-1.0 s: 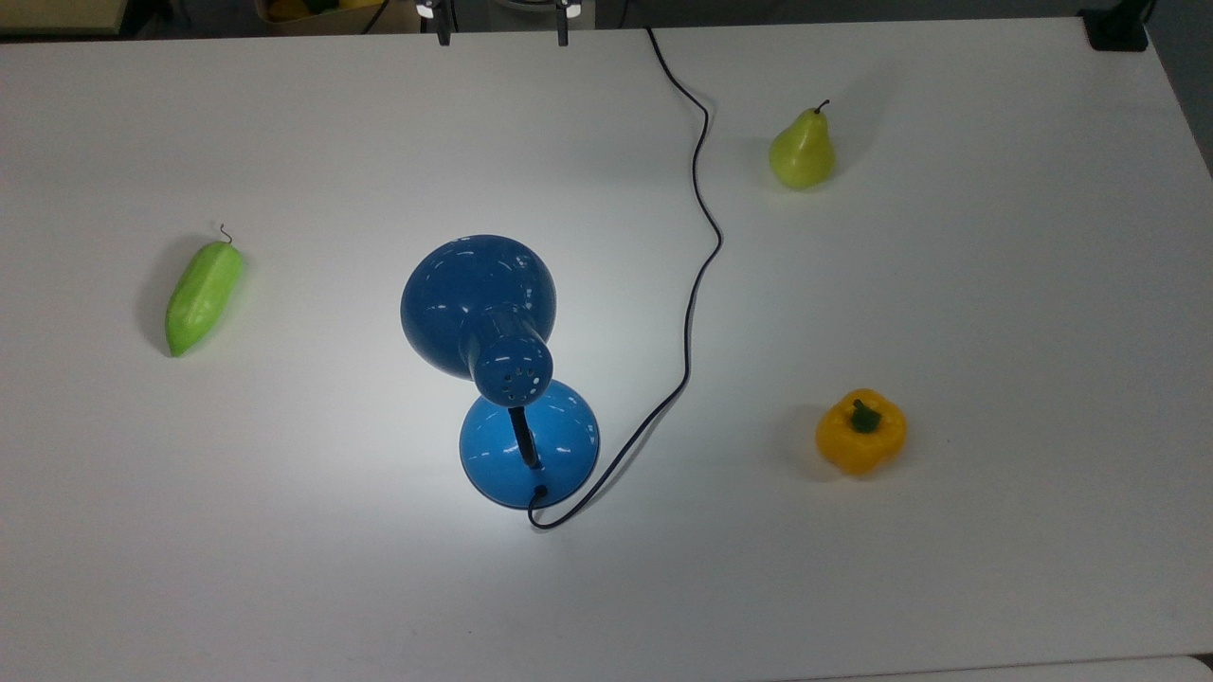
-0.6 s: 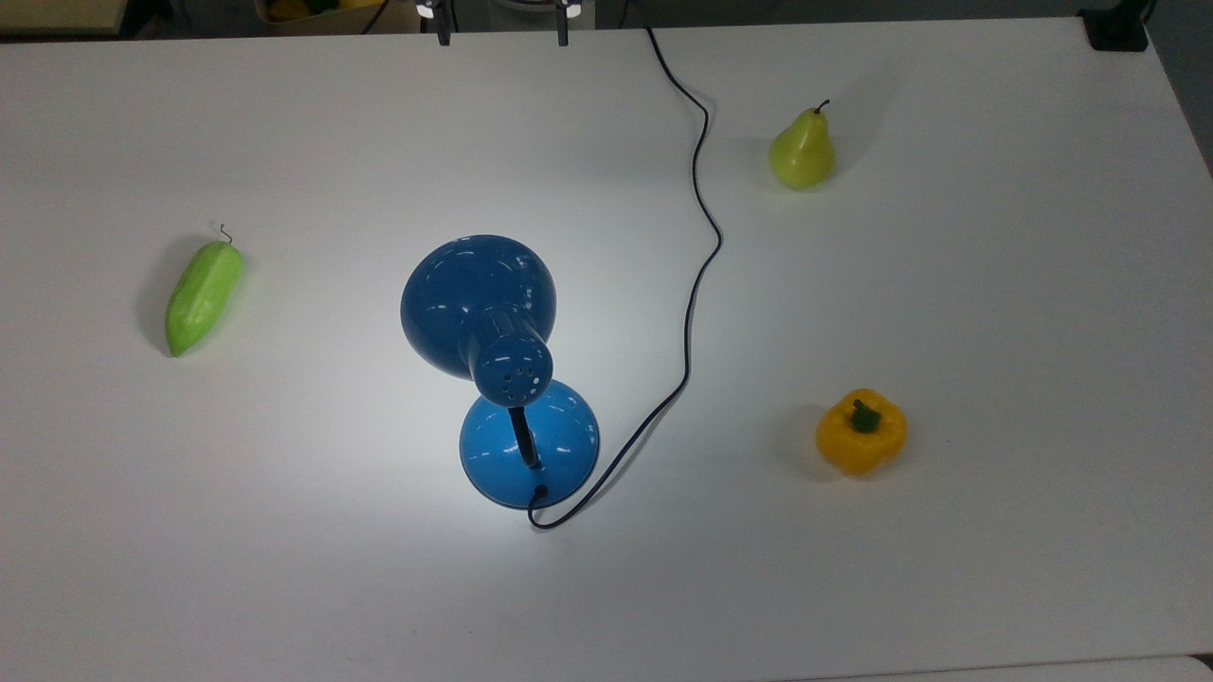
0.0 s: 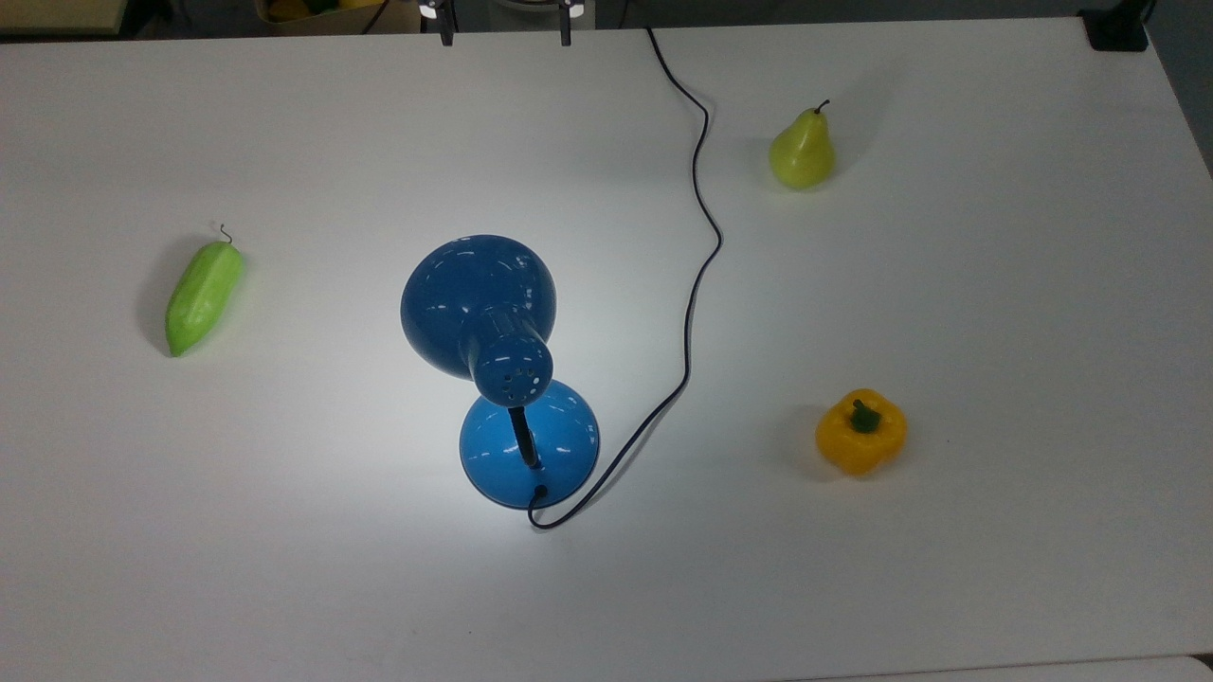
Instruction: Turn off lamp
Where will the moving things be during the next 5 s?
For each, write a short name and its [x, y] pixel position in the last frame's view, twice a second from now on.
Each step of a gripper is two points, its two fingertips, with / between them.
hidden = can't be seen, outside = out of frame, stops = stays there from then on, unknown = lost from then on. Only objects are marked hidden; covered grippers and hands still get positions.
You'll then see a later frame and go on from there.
black two-finger robot gripper: [447, 44]/[565, 44] [451, 45]/[563, 45] [493, 56]/[525, 56] [511, 61]/[527, 61] [530, 82]/[540, 82] [552, 123]/[562, 123] [556, 190]/[565, 190] [554, 262]/[562, 262] [541, 319]/[550, 319] [523, 362]/[532, 362] [516, 381]/[526, 381]

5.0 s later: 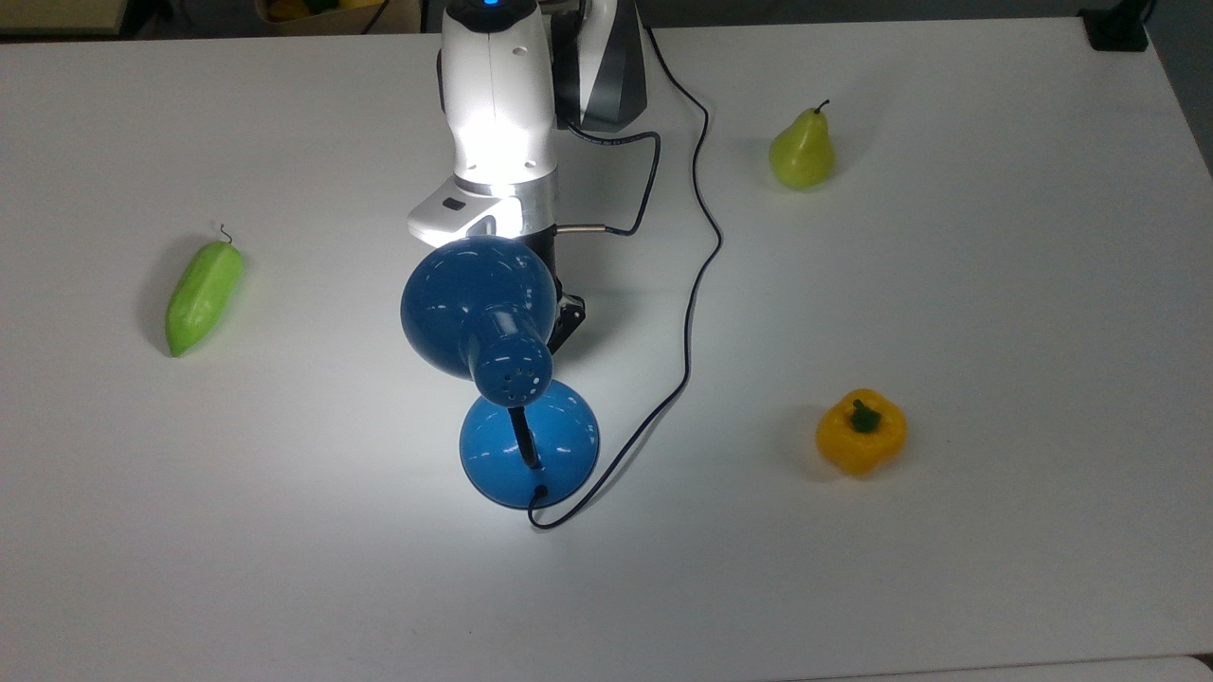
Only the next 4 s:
black two-finger robot gripper: [516, 383]/[525, 383] [511, 393]/[520, 393] [511, 396]/[521, 396] [510, 394]/[520, 394] [502, 373]/[516, 373] [487, 326]/[512, 326] [455, 219]/[522, 217] [430, 117]/[534, 116] outside

